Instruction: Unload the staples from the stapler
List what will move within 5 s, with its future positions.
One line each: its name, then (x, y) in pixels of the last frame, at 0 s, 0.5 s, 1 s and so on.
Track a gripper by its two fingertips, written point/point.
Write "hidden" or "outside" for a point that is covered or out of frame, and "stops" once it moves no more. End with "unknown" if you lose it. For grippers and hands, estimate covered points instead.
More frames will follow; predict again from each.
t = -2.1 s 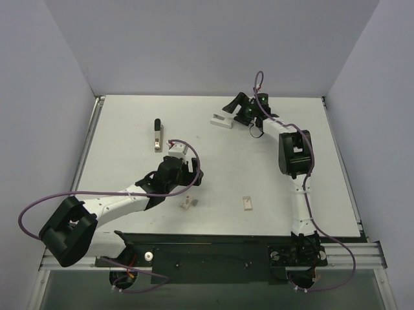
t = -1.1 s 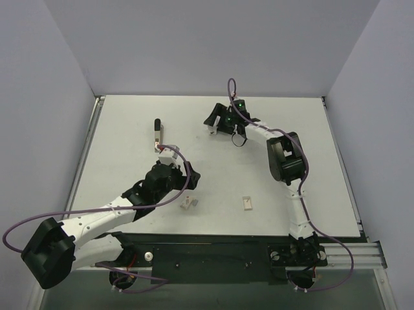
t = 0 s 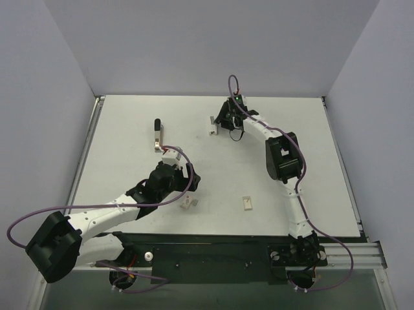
white stapler: (213, 126) (213, 127) (214, 138) (211, 159) (204, 172) (199, 187) (195, 189) (195, 188) (194, 188) (195, 190) (201, 206)
robot's left gripper: (182, 175)/(199, 177) (182, 175)/(199, 177) (183, 171)/(200, 173) (186, 176)/(202, 177) (186, 180)/(200, 178) (182, 178)/(193, 175) (181, 178)/(192, 175) (183, 179)/(191, 177) (186, 178)/(189, 177) (187, 181)/(191, 180) (201, 190)/(204, 192)
robot's right gripper: (215, 123)/(222, 126) (216, 126)/(217, 126) (219, 138)/(221, 138) (213, 158)/(215, 158) (210, 171)/(212, 171) (203, 185)/(205, 184) (200, 186)/(203, 185) (199, 184)/(201, 183) (198, 185)/(200, 184) (198, 184)/(207, 181) (221, 190)/(232, 182)

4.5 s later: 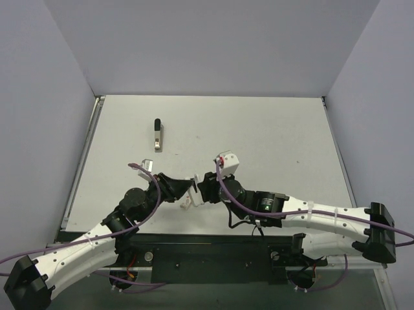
white stapler: (195, 191) (202, 207) (208, 223) (210, 229) (210, 230) (210, 233) (212, 234) (214, 230) (216, 227) (218, 219) (221, 211)
robot's left gripper: (188, 181)/(192, 180) (201, 190)/(205, 193) (211, 210)/(211, 216) (213, 217)/(213, 224) (214, 217)/(213, 225) (214, 221)/(213, 228) (213, 216)/(213, 223) (214, 212)/(214, 219) (215, 210)/(215, 217) (216, 203)/(217, 210) (220, 194)/(223, 199)
robot's right gripper: (199, 184)/(209, 181) (222, 191)/(232, 183) (223, 216)/(229, 203) (216, 225)/(220, 213) (215, 226)/(217, 219) (215, 228)/(216, 225) (227, 236)/(228, 233) (230, 232)/(231, 229) (234, 225)/(240, 216) (230, 210)/(231, 209) (223, 198)/(225, 197)

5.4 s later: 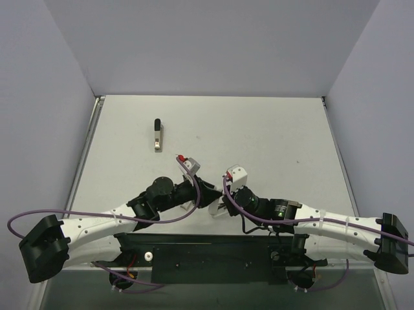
white stapler: (219, 204) (212, 193) (208, 192) (203, 191) (200, 190) (199, 189) (199, 186) (199, 185) (200, 183) (203, 179) (202, 178)
robot's left gripper: (217, 188)/(222, 192) (210, 176)/(215, 178) (208, 172)/(214, 174) (207, 166)/(212, 168) (207, 164)/(212, 165) (206, 161)/(212, 163) (208, 157)/(214, 158) (208, 158)/(214, 159) (209, 155)/(215, 157) (206, 160)/(212, 162) (203, 161)/(209, 163)
robot's right gripper: (223, 199)/(224, 198) (220, 196)/(221, 195) (211, 193)/(212, 193) (203, 188)/(204, 188) (199, 190)/(200, 189) (199, 187)/(200, 187) (200, 182)/(201, 182) (199, 181)/(200, 181) (201, 179)/(201, 179) (213, 179)/(214, 179) (224, 186)/(226, 185)

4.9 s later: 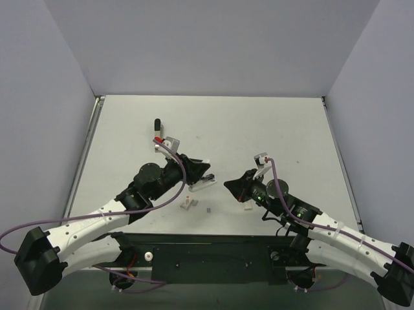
white stapler: (202, 178) (202, 180) (202, 185) (202, 187) (204, 187) (207, 184) (211, 180) (218, 187) (215, 183) (198, 155) (191, 138)
robot's left gripper: (203, 161)/(209, 163) (204, 162)/(209, 164) (205, 167)/(209, 170) (206, 172)/(210, 175) (211, 174)/(214, 178) (215, 173)/(217, 178) (220, 168)/(223, 173) (225, 176)/(228, 181) (218, 169)/(224, 173) (200, 142)/(208, 144) (189, 128)/(196, 129)
robot's right gripper: (224, 183)/(226, 182) (215, 199)/(217, 199) (213, 197)/(214, 197) (211, 194)/(212, 193) (212, 190)/(213, 189) (213, 184)/(214, 182) (214, 183)/(215, 182) (224, 189)/(225, 188) (231, 186)/(232, 185) (230, 190)/(231, 189) (227, 195)/(228, 195)

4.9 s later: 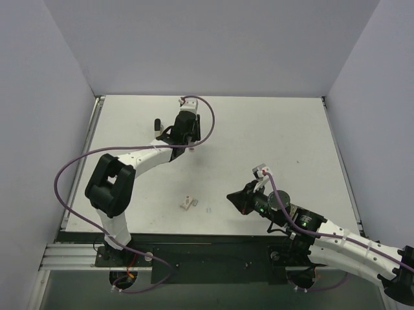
white stapler: (193, 139) (183, 132) (180, 130) (180, 132) stops
robot's left gripper: (191, 130)/(198, 130) (179, 126)/(185, 126) (177, 126)/(183, 126) (177, 128)/(183, 127) (174, 135)/(186, 134) (171, 138)/(187, 138) (184, 153)/(200, 156) (186, 175)/(202, 178) (191, 184)/(205, 189) (191, 188)/(205, 193) (190, 190)/(204, 195)
robot's right gripper: (227, 195)/(228, 195) (227, 195)/(229, 195) (227, 197)/(228, 196) (227, 198)/(228, 197) (227, 201)/(232, 198) (226, 201)/(234, 197) (231, 203)/(243, 198) (242, 209)/(255, 207) (261, 203)/(265, 204) (259, 201)/(261, 201) (246, 198)/(247, 198)

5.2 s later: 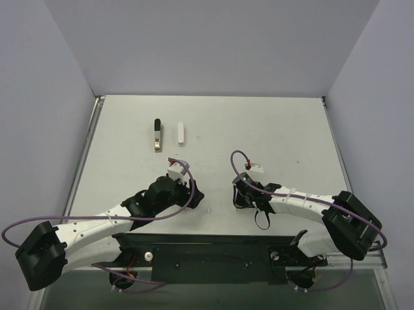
robot's left gripper: (190, 189)/(203, 194) (188, 190)/(202, 195) (188, 190)/(202, 195) (188, 190)/(202, 195) (187, 190)/(201, 195) (187, 191)/(201, 195) (185, 190)/(199, 195) (182, 190)/(197, 195) (170, 194)/(184, 196) (165, 196)/(179, 197) (165, 197)/(179, 198)
robot's right gripper: (237, 199)/(239, 200) (240, 191)/(246, 192) (251, 207)/(258, 207) (243, 216)/(251, 216) (232, 210)/(241, 209) (223, 203)/(232, 203) (222, 207)/(232, 206) (209, 211)/(221, 208) (198, 209)/(212, 200) (196, 211)/(206, 198) (195, 210)/(203, 198)

